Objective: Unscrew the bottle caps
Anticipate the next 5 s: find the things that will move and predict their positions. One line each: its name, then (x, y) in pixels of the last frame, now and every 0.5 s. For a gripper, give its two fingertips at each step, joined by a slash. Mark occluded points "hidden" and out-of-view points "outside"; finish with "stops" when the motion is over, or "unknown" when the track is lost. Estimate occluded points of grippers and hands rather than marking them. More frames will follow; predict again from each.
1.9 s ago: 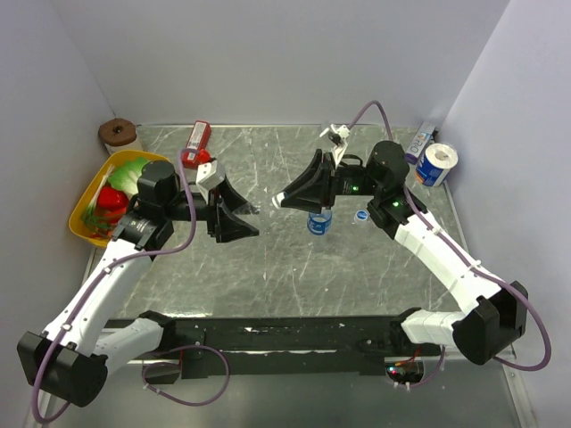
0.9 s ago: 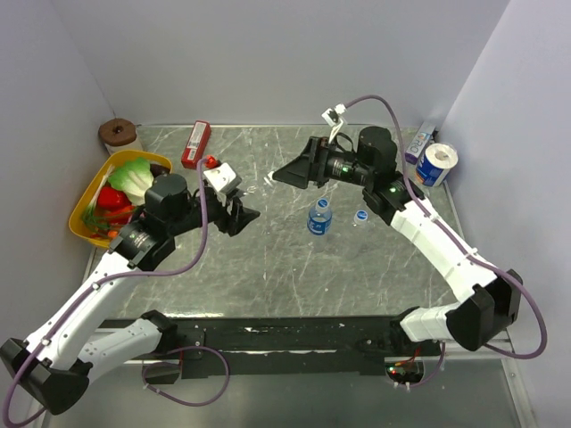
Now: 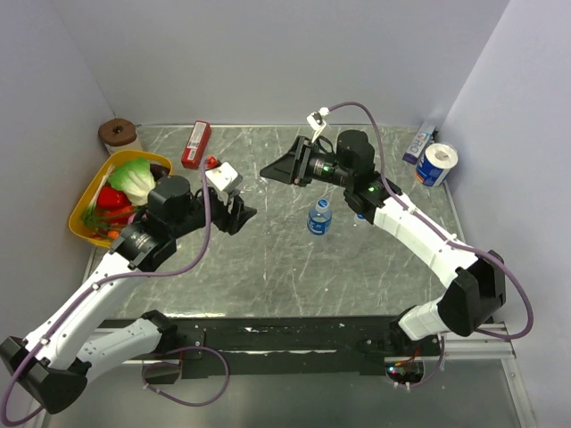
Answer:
clear plastic bottle: (240, 198) (241, 202) (243, 206) (240, 203) (234, 192) (200, 171) (175, 170) (164, 174) (159, 177) (159, 177) (174, 179)
white and blue bottle cap: (266, 175) (271, 181) (276, 187) (291, 183) (303, 178) (267, 207) hidden hidden hidden hidden hidden
robot's left gripper: (241, 194)/(256, 210) (245, 198)/(258, 214) (258, 206)/(262, 223) (259, 219)/(254, 241) (247, 186)/(256, 202) (202, 159)/(221, 165) (170, 158)/(191, 156) (160, 164)/(181, 160) (150, 167)/(172, 162) stops
robot's right gripper: (261, 172)/(266, 173) (263, 175)/(266, 173) (277, 185)/(275, 177) (293, 179)/(293, 171) (301, 178)/(304, 171) (264, 207)/(270, 198) (226, 245)/(233, 236) (220, 259)/(226, 251) (217, 258)/(223, 251) (211, 264)/(226, 246) (219, 257)/(237, 235)

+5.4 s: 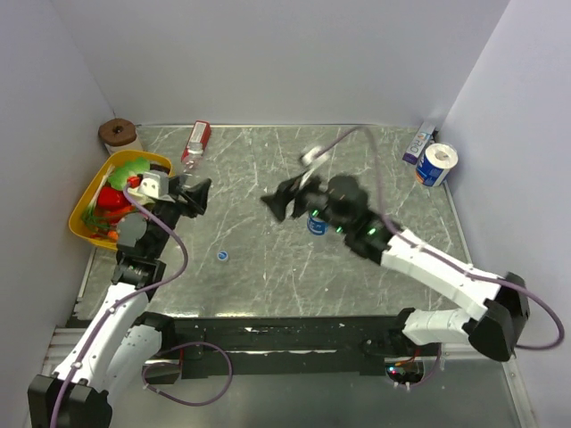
clear plastic bottle: (188, 181) (218, 191) (227, 195) (228, 194) (244, 189) (249, 191) (228, 211) (209, 218) (211, 218) stops
robot's left gripper: (189, 173)/(208, 179) (229, 179)/(245, 193) (240, 184)/(255, 200) (238, 182)/(255, 198) (238, 179)/(261, 202) (193, 162)/(225, 180) (129, 178)/(162, 169) (121, 182)/(154, 171) stops
robot's right gripper: (259, 199)/(280, 184) (248, 170)/(264, 159) (240, 178)/(253, 171) (242, 171)/(252, 167) (244, 172)/(253, 169) (256, 156)/(267, 151) (216, 191)/(225, 182) (200, 201)/(208, 192) (199, 203)/(208, 195) (202, 203)/(210, 195) (202, 210)/(220, 194)

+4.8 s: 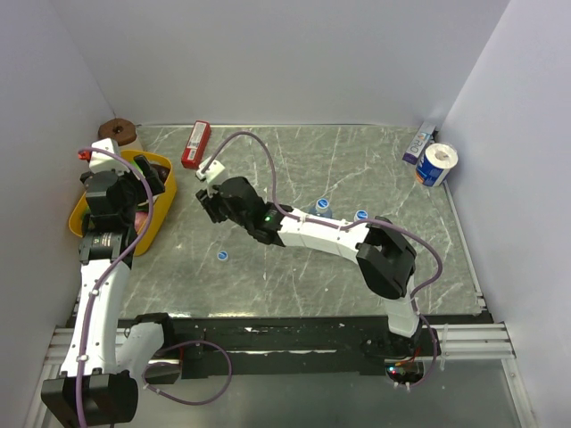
bottle with blue label: (319, 219) (319, 219) (319, 219) (319, 219) (319, 219) (319, 219) (319, 219) (319, 219) (319, 219) (299, 183) (280, 192)
white and blue bottle cap: (322, 204) (322, 204) hidden (322, 204) hidden hidden hidden hidden hidden (309, 164) (296, 173)
robot's left gripper: (120, 182)/(154, 171) (121, 183)/(154, 172) (122, 183)/(155, 172) (171, 139)/(206, 142) (248, 157)/(273, 169) (246, 157)/(272, 171) (246, 158)/(272, 171) (246, 157)/(272, 171) (246, 157)/(272, 171) (257, 168)/(273, 196) (262, 180)/(274, 210)
robot's right gripper: (204, 204)/(213, 195) (201, 213)/(224, 192) (195, 201)/(220, 178) (278, 162)/(305, 148) (310, 198)/(329, 189) (313, 201)/(329, 195) (313, 207)/(325, 203) (316, 206)/(327, 202) (318, 207)/(328, 203) (305, 169)/(314, 164) (293, 177)/(298, 172)

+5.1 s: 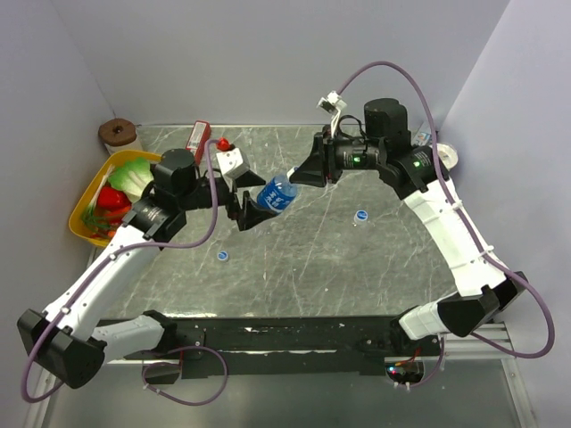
bottle with blue label: (276, 195) (274, 197) (278, 197) (278, 194) (279, 190) (279, 190) (279, 190) (278, 190) (276, 193) (268, 209) (265, 215)
white and blue bottle cap: (293, 175) (290, 175) (290, 174) (290, 170) (291, 167) hidden hidden hidden hidden (282, 181) (284, 188)
robot's left gripper: (266, 183)/(277, 213) (282, 196)/(286, 223) (285, 207)/(289, 224) (280, 200)/(287, 218) (278, 197)/(289, 213) (276, 196)/(290, 212) (275, 197)/(289, 213) (275, 197)/(289, 213) (278, 200)/(290, 217) (281, 218)/(280, 238) (279, 230)/(272, 248)
robot's right gripper: (290, 178)/(295, 173) (287, 180)/(291, 175) (286, 178)/(290, 173) (285, 180)/(296, 169) (283, 174)/(295, 170) (287, 161)/(294, 160) (284, 162)/(292, 160) (280, 164)/(288, 162) (280, 165)/(287, 162) (276, 184)/(278, 174) (282, 197)/(282, 180)

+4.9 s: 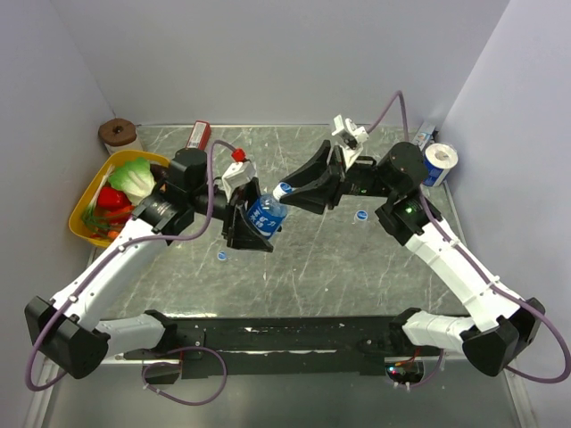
bottle with blue label: (264, 218) (274, 198) (275, 186) (278, 188) (276, 194) (265, 208) (256, 218) (265, 198) (275, 196) stops
white and blue bottle cap: (283, 190) (290, 174) (288, 162) hidden hidden (281, 182) (277, 194) (283, 174) (293, 173) (293, 173) hidden
robot's left gripper: (280, 230)/(273, 248) (279, 201)/(286, 221) (272, 193)/(285, 210) (275, 196)/(288, 213) (274, 198)/(286, 215) (274, 223)/(273, 242) (268, 233)/(259, 256) (273, 204)/(278, 225) (276, 203)/(285, 222) stops
robot's right gripper: (280, 196)/(280, 181) (288, 190)/(296, 167) (291, 163)/(306, 156) (283, 163)/(296, 159) (281, 162)/(288, 159) (277, 190)/(278, 179) (290, 197)/(298, 171) (299, 186)/(314, 161) (294, 163)/(312, 156) (285, 164)/(300, 159) (281, 167)/(289, 164)

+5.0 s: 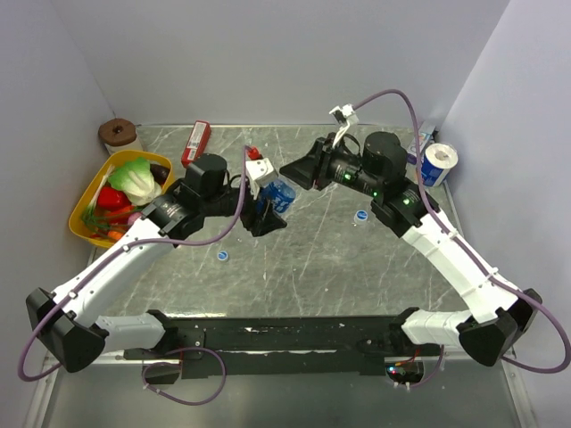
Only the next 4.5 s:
bottle with blue label: (277, 197) (266, 219) (257, 226) (263, 216) (270, 206) (275, 197) (270, 206) (263, 218) (261, 215) (261, 204)
white and blue bottle cap: hidden (282, 192) (279, 203) (283, 193) (287, 183) (291, 175) (287, 183) (282, 194) (280, 223) (276, 261)
robot's left gripper: (278, 206)/(287, 224) (278, 227)/(276, 247) (273, 234)/(265, 255) (271, 211)/(272, 233) (274, 204)/(283, 224) (274, 205)/(283, 224) (274, 207)/(283, 225) (272, 225)/(272, 245) (271, 231)/(266, 252) (267, 212)/(271, 233)
robot's right gripper: (281, 168)/(289, 165) (276, 192)/(278, 182) (288, 203)/(289, 174) (296, 198)/(304, 168) (294, 167)/(312, 151) (284, 168)/(296, 160) (284, 170)/(289, 166) (279, 190)/(279, 181) (284, 207)/(280, 182) (286, 197)/(295, 175)

